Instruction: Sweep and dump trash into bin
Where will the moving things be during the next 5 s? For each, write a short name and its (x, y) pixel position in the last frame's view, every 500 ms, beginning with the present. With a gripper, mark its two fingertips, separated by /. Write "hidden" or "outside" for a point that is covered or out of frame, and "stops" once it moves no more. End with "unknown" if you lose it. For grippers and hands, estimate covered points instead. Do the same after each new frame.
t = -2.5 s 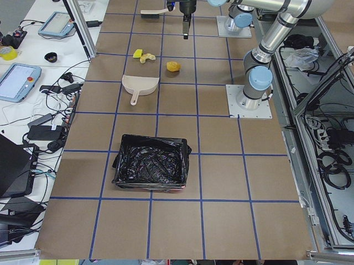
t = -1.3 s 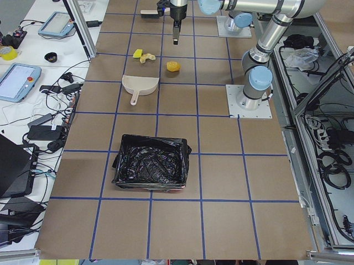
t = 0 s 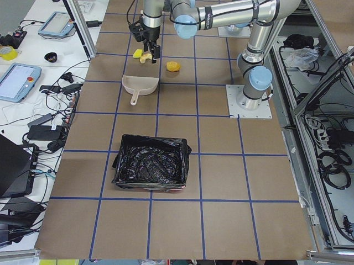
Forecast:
beige dustpan: (140, 86) (140, 86) (140, 86) (140, 86) (140, 86) (140, 86) (140, 86) (140, 86) (140, 86) (139, 83) (137, 77)
robot's left gripper: (153, 63)/(145, 53) (148, 69)/(138, 58) (156, 82)/(141, 77) (147, 84)/(131, 84) (141, 84)/(125, 85) (138, 91)/(122, 91) (141, 94)/(127, 94) (143, 95)/(128, 95) (143, 97)/(131, 97) (139, 98)/(134, 98) (134, 95)/(129, 95)
robot's right gripper: outside outside (172, 0)/outside (175, 4)/outside (171, 6)/outside (169, 10)/(169, 3) (168, 13)/(169, 6) (167, 13)/(168, 8) (169, 15)/(170, 10) stops

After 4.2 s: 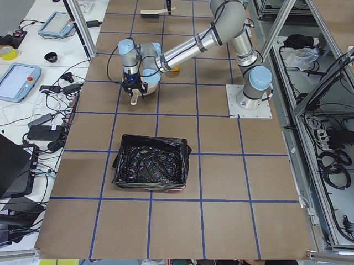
beige dustpan: (140, 86) (138, 81) (136, 75) (135, 72) (135, 73) (138, 71) (139, 70) (141, 69) (143, 68) (143, 67) (143, 65)
beige hand brush with black bristles: (153, 13) (153, 13) (153, 13) (153, 13) (152, 12) (148, 14) (148, 23) (148, 32) (148, 41) (148, 52) (150, 53)
robot's left gripper: (143, 98)/(133, 98) (137, 97)/(132, 97) (133, 91)/(128, 91) (134, 84)/(129, 84) (137, 83)/(132, 84) (139, 80)/(134, 81) (145, 78)/(140, 78) (145, 78)/(140, 78) (144, 77)/(139, 78) stops
robot's right gripper: (169, 15)/(170, 10) (169, 14)/(169, 10) (169, 14)/(169, 11) (169, 13)/(169, 11) (168, 12)/(168, 10) (164, 14)/(164, 12) (164, 25)/(164, 23) (166, 36)/(166, 34) (166, 47)/(167, 44) (164, 55)/(165, 53) (166, 59)/(167, 56)

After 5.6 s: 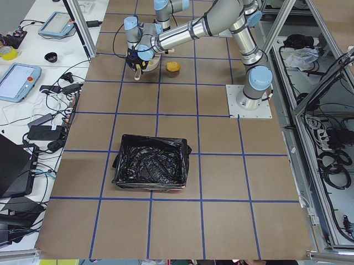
beige dustpan: (144, 62) (142, 62) (141, 62) (147, 69) (157, 77) (164, 83) (167, 80) (169, 79) (171, 77) (171, 73) (170, 68)
beige hand brush with black bristles: (152, 52) (153, 41) (154, 31) (161, 30) (171, 32) (179, 35) (184, 42) (184, 48) (185, 55) (184, 57) (183, 60)
yellow sponge piece: (139, 64) (137, 64) (136, 64) (144, 71) (154, 80) (163, 85) (167, 83) (169, 81) (171, 80) hidden hidden
curved pale bread piece: (146, 63) (145, 63) (143, 63) (150, 69) (158, 77) (166, 83) (170, 80) (171, 78) (173, 76) hidden hidden
robot's left gripper: (142, 74)/(137, 74) (139, 76)/(134, 76) (137, 76)/(132, 76) (144, 81)/(139, 81) (158, 93)/(153, 93) (168, 94)/(163, 95) (173, 90)/(168, 91) (176, 90)/(171, 91) (175, 87)/(170, 88) (175, 84)/(170, 85) (170, 79)/(166, 79)
robot's right gripper: (167, 54)/(168, 52) (166, 40)/(167, 37) (169, 31)/(169, 28) (177, 28)/(177, 25) (188, 31)/(189, 28) (197, 37)/(197, 34) (202, 43)/(202, 41) (203, 51)/(204, 48) (202, 58)/(203, 56) (198, 63)/(198, 61) (198, 62)/(198, 60)

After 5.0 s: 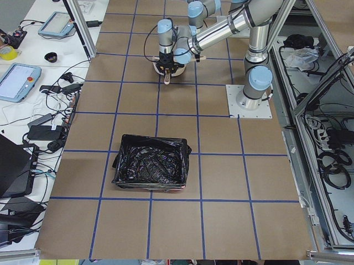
beige dustpan: (170, 67) (168, 65) (163, 72) (157, 80) (151, 88) (157, 104) (157, 122) (154, 140) (153, 157) (152, 175) (151, 180)
beige hand brush with black bristles: (183, 60) (185, 45) (177, 35) (168, 25) (160, 15) (154, 7) (153, 5) (154, 7) (153, 8) stops
curved pale bread piece: hidden hidden hidden hidden (154, 92) (161, 107) (162, 126) (159, 145) (157, 161) (155, 177) (153, 179)
round golden bun: hidden hidden hidden hidden (155, 88) (162, 103) (162, 122) (159, 140) (156, 157) (154, 173) (153, 170)
robot's left gripper: (170, 79)/(165, 78) (167, 80)/(163, 79) (160, 84)/(155, 84) (154, 90)/(149, 90) (151, 102)/(145, 102) (159, 124)/(152, 124) (161, 144)/(154, 144) (155, 165)/(147, 164) (151, 185)/(143, 184) (146, 201)/(138, 200) (147, 210)/(139, 209)
robot's right gripper: (198, 62)/(198, 60) (202, 49)/(202, 46) (201, 42)/(201, 39) (188, 28)/(188, 25) (177, 16)/(177, 14) (172, 6)/(172, 4) (167, 4)/(167, 1) (169, 5)/(169, 3) (170, 9)/(170, 7) (168, 10)/(169, 8) (168, 12)/(168, 10)

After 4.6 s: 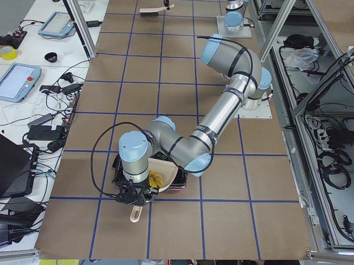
beige dustpan: (152, 178) (151, 180) (150, 182) (149, 184) (151, 186) (151, 187) (147, 185) (147, 182) (147, 180) stops
yellow sponge piece: (151, 183) (150, 182) (148, 182) (147, 182) (148, 181) (147, 180) (144, 177) (144, 174) (145, 171) stops
curved pale bread piece: (154, 180) (153, 178) (152, 177) (151, 175) (158, 173) (164, 171) stops
round golden bun: (153, 177) (152, 168) (152, 159) (151, 151) stops
robot's left gripper: (145, 204)/(138, 202) (147, 209)/(139, 208) (142, 201)/(134, 201) (138, 201)/(130, 201) (140, 204)/(132, 203) (134, 197)/(126, 195) (130, 193)/(122, 191) (128, 189)/(121, 187) (129, 186)/(122, 184) stops
robot's right gripper: (168, 10)/(168, 8) (168, 12)/(168, 10) (167, 13)/(167, 11) (167, 13)/(167, 11) (166, 13)/(166, 11) (166, 13)/(166, 11) (166, 14)/(166, 11) (166, 14)/(166, 7) (164, 9)/(164, 1) outside outside

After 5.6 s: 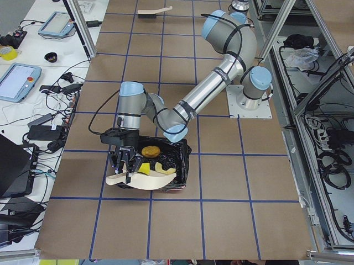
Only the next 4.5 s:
beige dustpan: (147, 179) (148, 174) (149, 169) (147, 162) (141, 152) (136, 140) (137, 122) (138, 104) (135, 96) (131, 92)
robot's left gripper: (127, 184)/(120, 182) (125, 170)/(118, 168) (131, 166)/(124, 165) (130, 165)/(123, 164) (111, 159)/(105, 157) (115, 149)/(109, 146) (120, 130)/(115, 127) (122, 114)/(117, 112) (124, 111)/(119, 110) (125, 108)/(119, 107)

